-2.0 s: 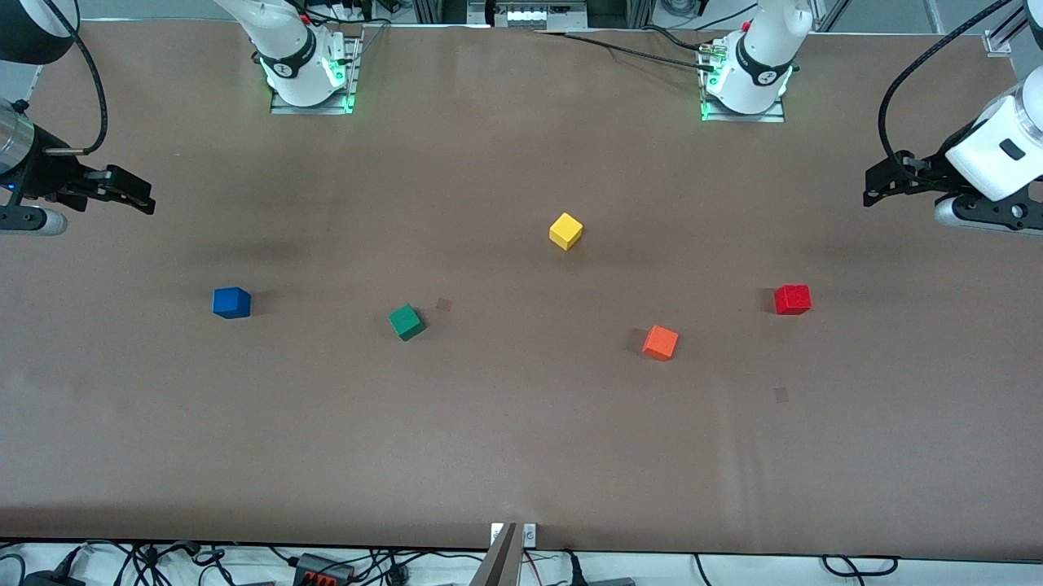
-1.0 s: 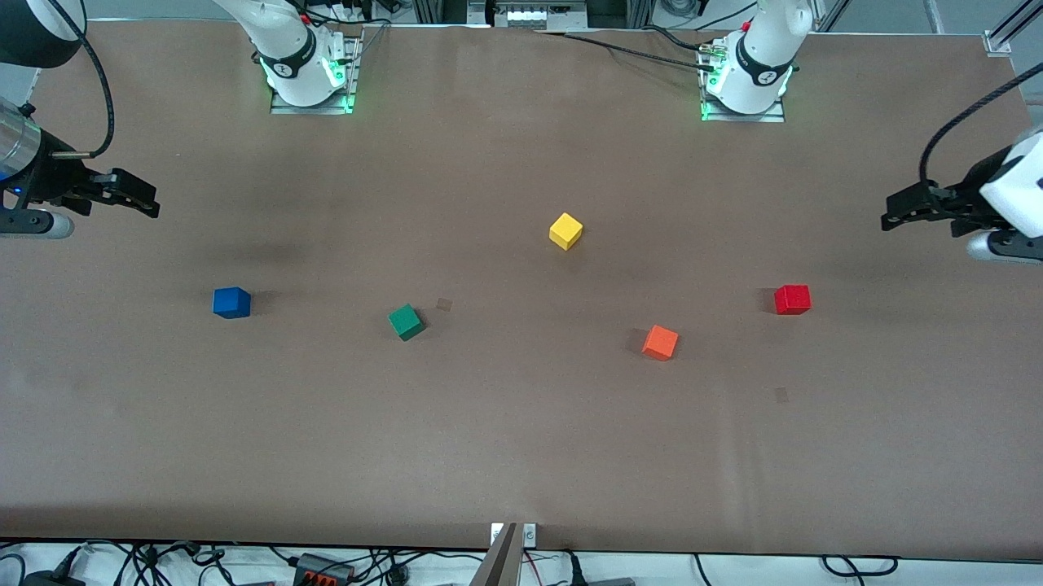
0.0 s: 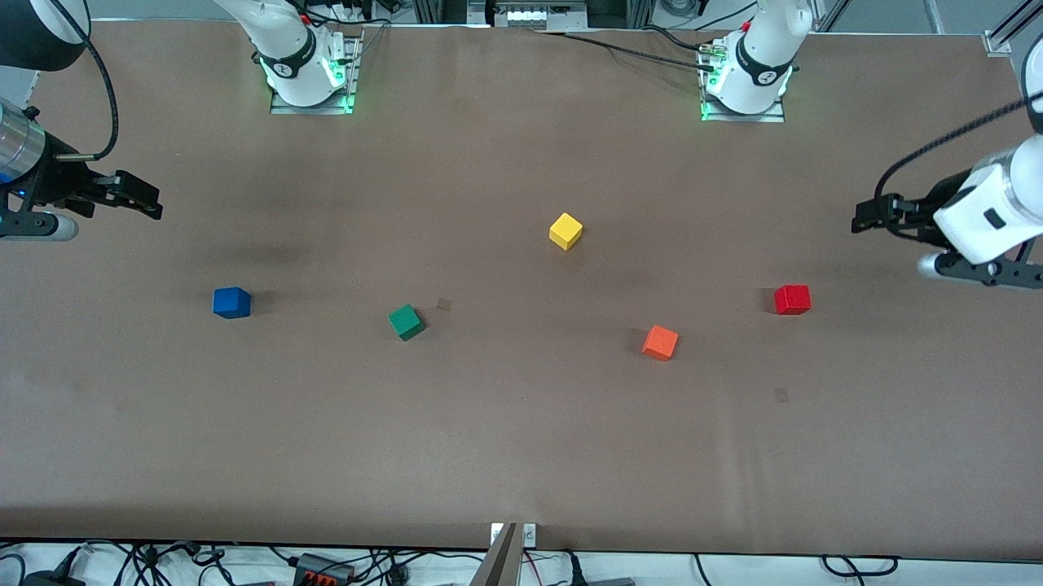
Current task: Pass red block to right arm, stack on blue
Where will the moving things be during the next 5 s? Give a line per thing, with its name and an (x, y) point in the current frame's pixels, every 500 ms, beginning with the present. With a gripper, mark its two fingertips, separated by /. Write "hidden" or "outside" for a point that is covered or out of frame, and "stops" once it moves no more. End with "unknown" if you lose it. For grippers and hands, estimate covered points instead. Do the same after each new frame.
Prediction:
red block: (792, 300) (792, 300) (792, 300) (792, 300) (792, 300) (792, 300) (799, 301) (814, 301) (834, 301) (782, 258) (704, 246)
robot's left gripper: (855, 228)/(916, 237) (841, 288)/(894, 292) (798, 310)/(844, 313) (778, 302)/(821, 304) (769, 296)/(810, 298) (771, 297)/(805, 299) (779, 300)/(803, 301) (806, 300)/(832, 303) (833, 299)/(861, 312) (774, 241)/(789, 265) (704, 223)/(701, 258)
robot's right gripper: (94, 212)/(156, 214) (94, 212)/(156, 214) (94, 212)/(156, 214) (95, 212)/(156, 214) (105, 220)/(166, 221) (121, 240)/(180, 240) (105, 247)/(165, 248) (88, 251)/(150, 253) (99, 237)/(159, 239) (198, 250)/(237, 251) (289, 254)/(311, 254)

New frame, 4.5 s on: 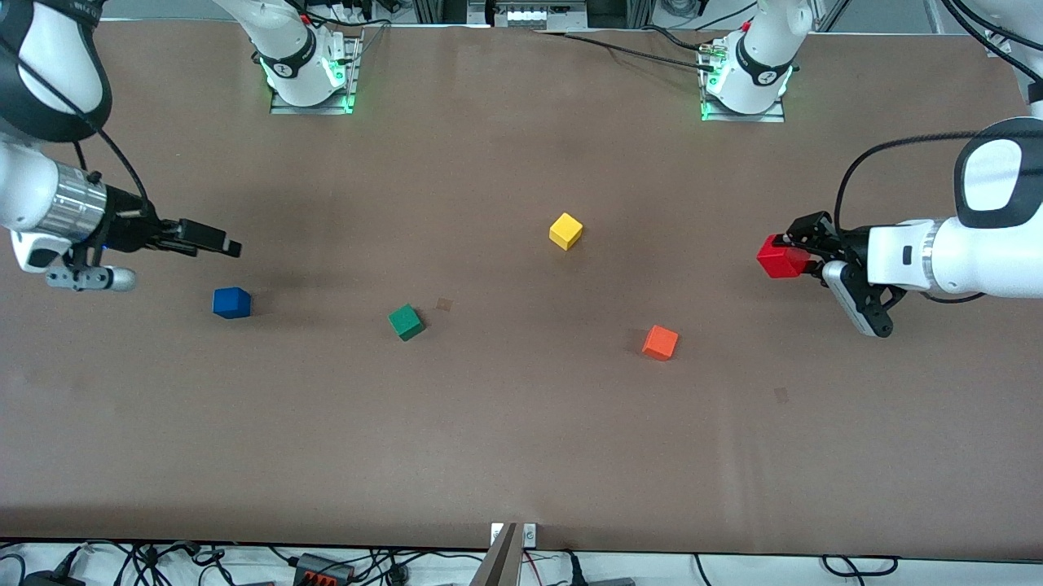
red block: (781, 257) (703, 246) (636, 247) (550, 248) (486, 249) (473, 249) (463, 249) (463, 249) (463, 253) (465, 255) (457, 260)
robot's left gripper: (773, 241)/(788, 264) (702, 223)/(699, 258) (630, 233)/(626, 271) (522, 237)/(525, 273) (472, 226)/(477, 261) (456, 231)/(463, 266) (456, 235)/(463, 270) (455, 236)/(463, 271) (457, 239)/(465, 274) (458, 240)/(467, 276) (473, 238)/(489, 297)
robot's right gripper: (199, 251)/(238, 251) (290, 254)/(313, 253) (356, 254)/(353, 254) (397, 239)/(392, 232) (413, 254)/(411, 245) (434, 256)/(434, 246) (450, 250)/(452, 240) (456, 250)/(459, 239) (466, 257)/(467, 249) stops

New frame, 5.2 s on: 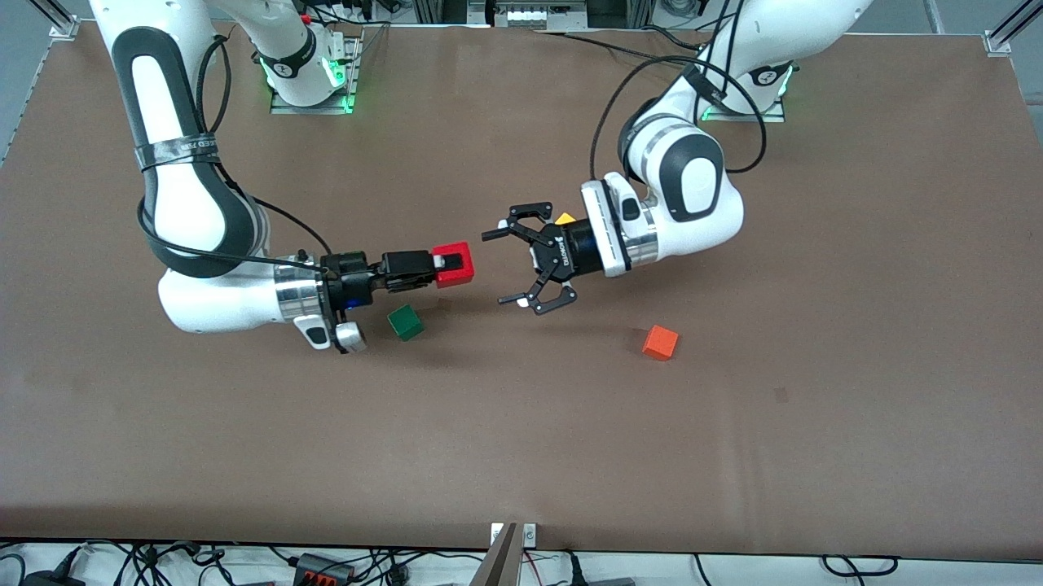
red block: (451, 264) (368, 286) (289, 295) (229, 295) (219, 289) (215, 291) (210, 294) (212, 294) stops
robot's left gripper: (484, 241)/(498, 300) (562, 240)/(564, 301) (676, 214)/(661, 275) (717, 191)/(704, 249) (809, 163)/(830, 217) (851, 165)/(909, 192) (893, 203)/(958, 204) (880, 208)/(945, 209) stops
robot's right gripper: (454, 269)/(458, 261) (364, 294)/(375, 287) (266, 295)/(288, 290) (214, 298)/(240, 293) (204, 291)/(232, 289) (187, 294)/(215, 293) (196, 294)/(222, 293) (201, 295)/(227, 295) stops

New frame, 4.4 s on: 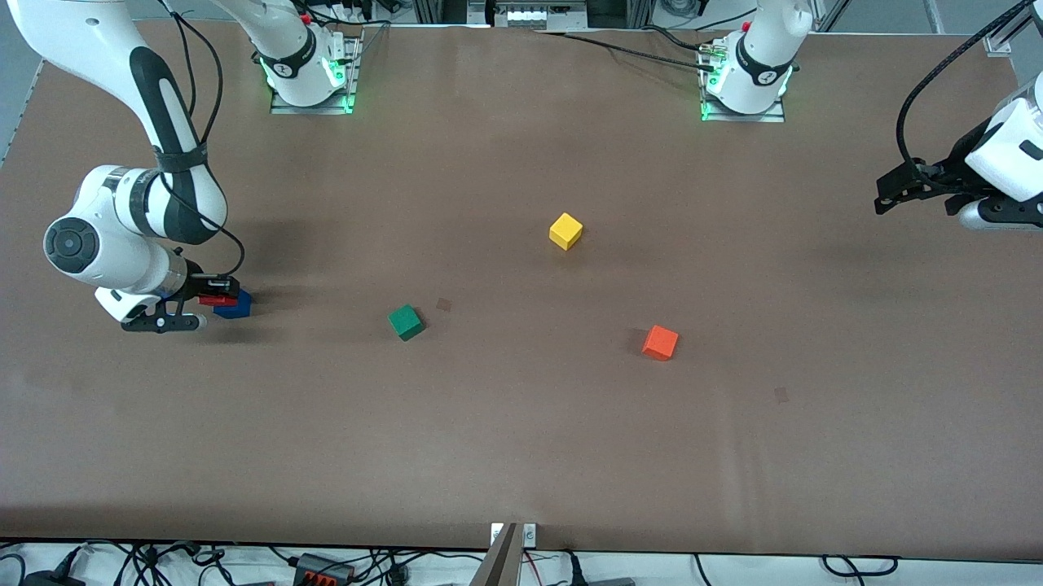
robot's right gripper: (206, 294)/(232, 293) (207, 292)/(233, 292) (192, 289)/(235, 290) (162, 282)/(211, 288) (111, 266)/(168, 275) (85, 257)/(146, 266) (66, 257)/(127, 267) (38, 248)/(100, 255) (66, 232)/(126, 238) (57, 224)/(119, 230) (58, 224)/(120, 230)

